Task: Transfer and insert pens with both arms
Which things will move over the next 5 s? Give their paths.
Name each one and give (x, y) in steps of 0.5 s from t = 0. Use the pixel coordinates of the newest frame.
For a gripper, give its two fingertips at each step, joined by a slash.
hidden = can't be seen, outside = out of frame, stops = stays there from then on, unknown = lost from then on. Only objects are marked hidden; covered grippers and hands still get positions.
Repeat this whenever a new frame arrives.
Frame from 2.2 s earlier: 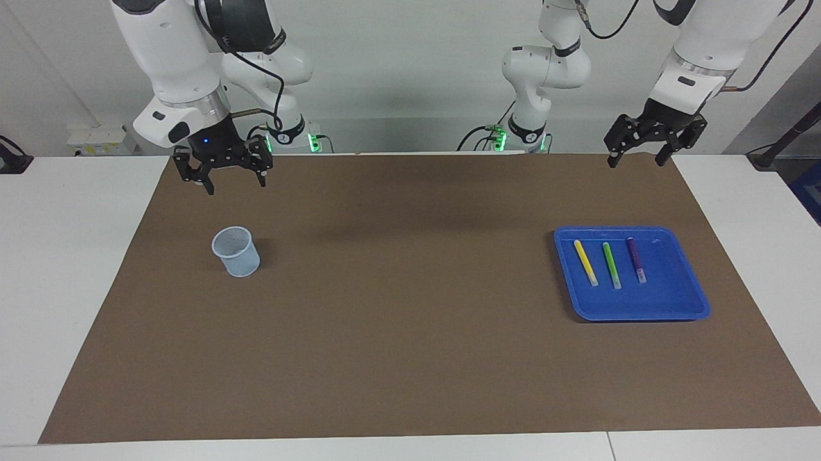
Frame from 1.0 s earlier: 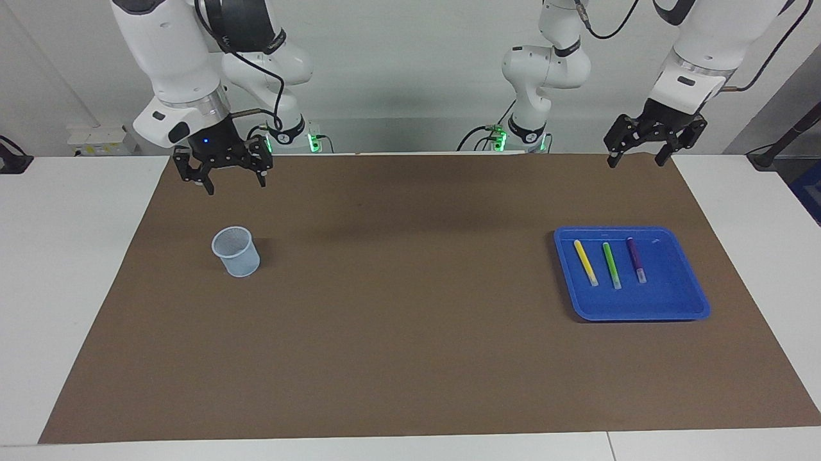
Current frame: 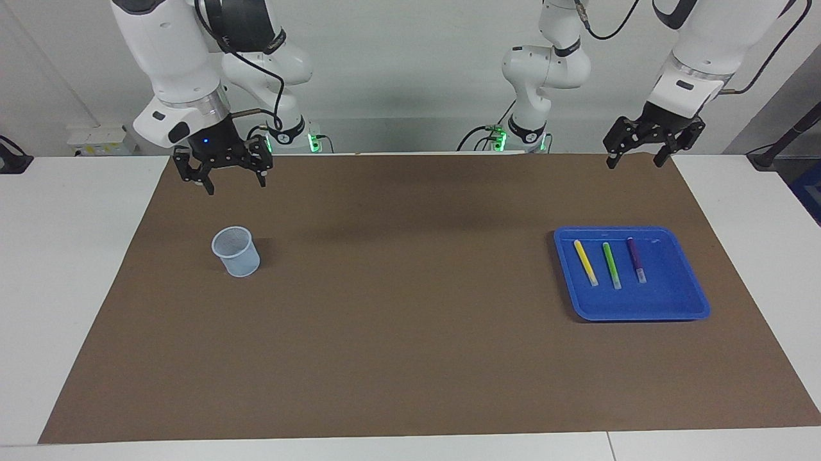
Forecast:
robot's left gripper: (613, 166)/(656, 164) (609, 178)/(649, 174) (598, 174)/(635, 170) (596, 171)/(633, 167) (602, 169)/(639, 165) (596, 183)/(632, 178) (586, 204)/(620, 200) (585, 230)/(617, 224) (592, 247)/(623, 242) (588, 260)/(618, 255) (584, 268)/(612, 263)
robot's right gripper: (214, 192)/(262, 184) (214, 192)/(262, 184) (214, 192)/(262, 184) (214, 192)/(262, 184) (214, 192)/(262, 184) (214, 192)/(262, 184) (214, 192)/(262, 184) (213, 192)/(261, 185) (216, 187)/(263, 178) (254, 182)/(297, 168) (287, 181)/(327, 167)

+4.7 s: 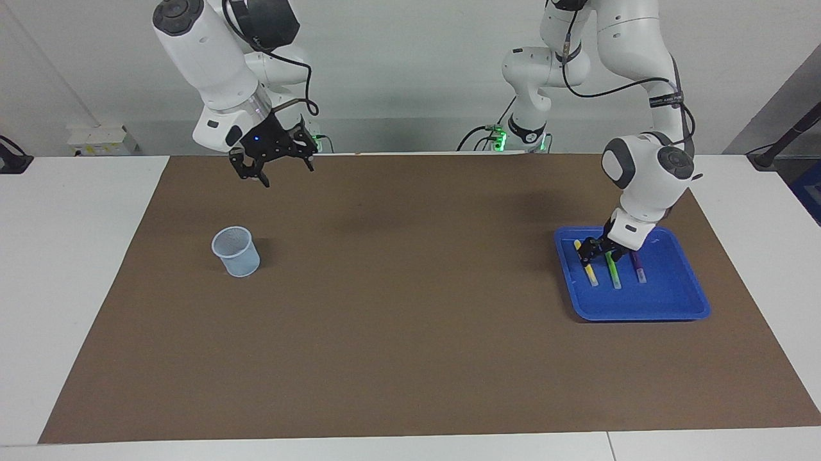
yellow pen: (585, 262) (585, 262) (585, 262) (586, 262) (585, 260) (589, 245) (562, 221) (543, 201) (516, 182) (509, 175) (504, 171)
robot's left gripper: (586, 265)/(614, 260) (583, 271)/(611, 266) (583, 274)/(605, 270) (590, 275)/(595, 274) (588, 272)/(594, 271) (595, 259)/(600, 257) (572, 234)/(575, 230) (553, 214)/(553, 209) (528, 194)/(527, 190) (515, 187)/(514, 183) (512, 183)/(511, 179)
robot's right gripper: (268, 184)/(309, 169) (314, 178)/(352, 164) (344, 175)/(381, 164) (383, 168)/(419, 159) (410, 164)/(443, 157) (426, 155)/(458, 152) (428, 155)/(459, 152) (438, 157)/(469, 151) (460, 163)/(492, 155) (477, 164)/(507, 155) (485, 163)/(507, 156)

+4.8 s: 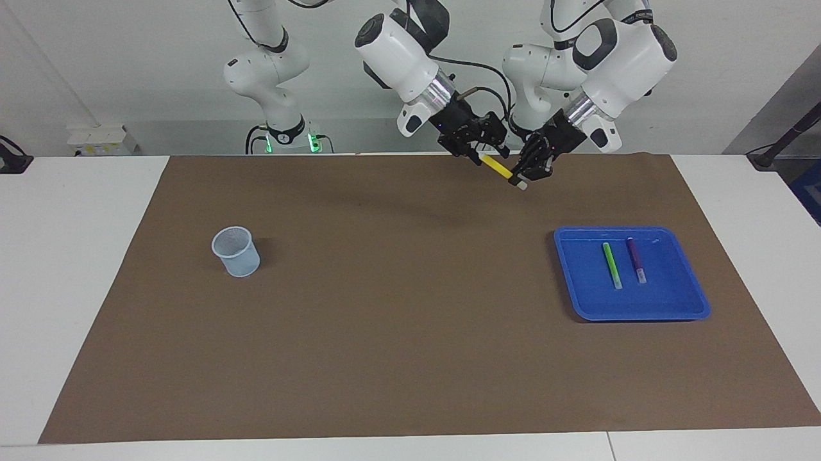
yellow pen: (504, 172) (504, 170) (504, 169) (504, 169) (463, 180) (395, 182) (337, 183) (273, 207) (235, 228) (226, 238) (225, 241)
robot's left gripper: (512, 183)/(512, 179) (512, 183)/(511, 178) (513, 181)/(512, 176) (511, 182)/(510, 175) (509, 184)/(507, 165) (528, 181)/(538, 171) (565, 178)/(585, 176) (594, 182)/(618, 183) (606, 212)/(628, 212) (614, 231)/(635, 230) (614, 249)/(638, 248)
robot's right gripper: (481, 162)/(508, 154) (488, 164)/(502, 160) (492, 165)/(499, 163) (491, 166)/(497, 164) (454, 179)/(461, 176) (382, 177)/(389, 173) (293, 196)/(299, 191) (244, 209)/(249, 203) (220, 228)/(226, 222) (214, 233)/(220, 227) (218, 238)/(223, 233)

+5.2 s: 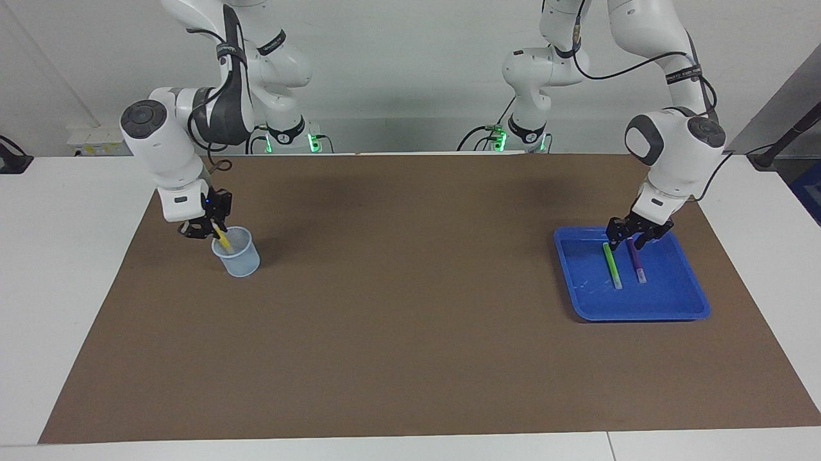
green pen: (612, 265) (612, 265) (612, 265) (614, 265) (614, 262) (609, 244) (574, 219) (548, 197) (531, 178) (516, 169) (508, 166)
robot's left gripper: (614, 255)/(639, 254) (612, 267)/(636, 265) (608, 274)/(630, 272) (615, 275)/(621, 274) (618, 267)/(624, 267) (612, 254)/(617, 252) (580, 231)/(583, 228) (556, 208)/(556, 204) (537, 189)/(537, 184) (523, 180)/(522, 176) (510, 176)/(508, 171)
robot's right gripper: (219, 239)/(224, 234) (221, 243)/(226, 237) (218, 245)/(226, 236) (212, 250)/(238, 223) (218, 244)/(244, 217) (262, 221)/(293, 196) (305, 208)/(338, 186) (354, 192)/(386, 178) (417, 170)/(446, 162) (460, 152)/(490, 141) (490, 152)/(518, 140)

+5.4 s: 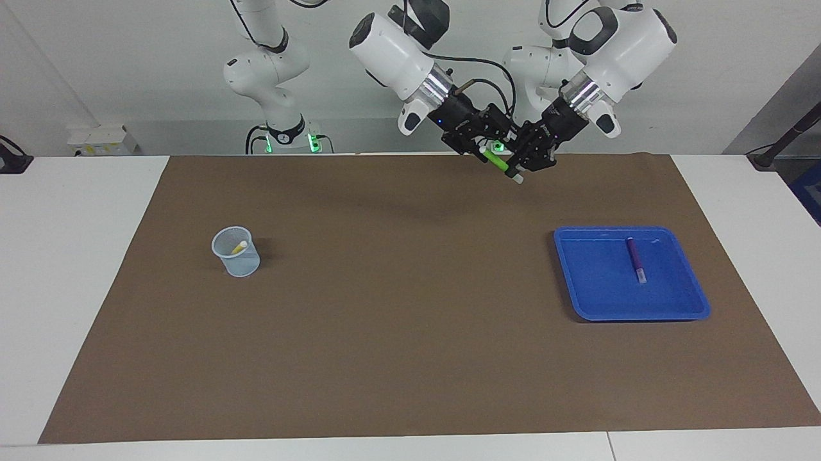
green pen: (502, 164) (502, 164) (502, 164) (502, 164) (445, 169) (380, 178) (303, 197) (261, 220) (245, 238) (233, 246) (233, 247)
robot's left gripper: (509, 176)/(507, 171) (509, 174)/(507, 170) (509, 174)/(507, 169) (510, 174)/(507, 168) (515, 178)/(507, 160) (525, 167)/(531, 158) (555, 158)/(571, 155) (585, 159)/(607, 160) (616, 172)/(639, 173) (625, 203)/(648, 203) (630, 230)/(652, 230)
robot's right gripper: (490, 159)/(515, 148) (490, 163)/(509, 155) (496, 162)/(502, 159) (495, 162)/(502, 160) (453, 172)/(460, 169) (376, 178)/(384, 175) (294, 202)/(300, 197) (254, 225)/(259, 219) (239, 238)/(243, 232) (230, 243)/(234, 237) (226, 245)/(230, 239)

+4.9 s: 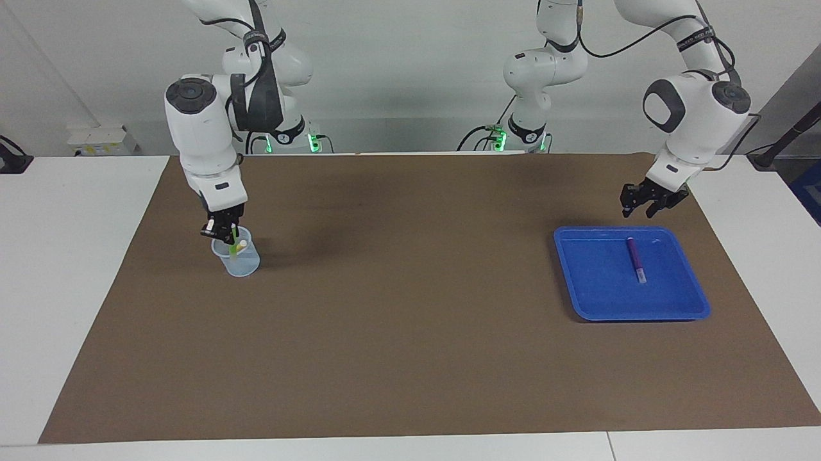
purple pen: (636, 260) (636, 260) (636, 260) (636, 260) (637, 258) (640, 252) (639, 243) (619, 230) (592, 217) (572, 202) (553, 186)
robot's left gripper: (630, 228)/(652, 228) (632, 247)/(654, 246) (631, 258)/(652, 258) (632, 265)/(649, 265) (636, 266)/(643, 266) (642, 257)/(649, 257) (639, 250)/(645, 249) (622, 238)/(626, 236) (594, 225)/(597, 222) (568, 202)/(570, 199) (542, 187)/(542, 183)
robot's right gripper: (226, 245)/(230, 239) (228, 244)/(232, 238) (228, 242)/(232, 236) (229, 238)/(233, 232) (230, 242)/(234, 236) (223, 249)/(236, 232) (227, 247)/(240, 228) (241, 236)/(256, 218) (274, 219)/(300, 195) (302, 209)/(335, 187) (353, 182)/(385, 172)

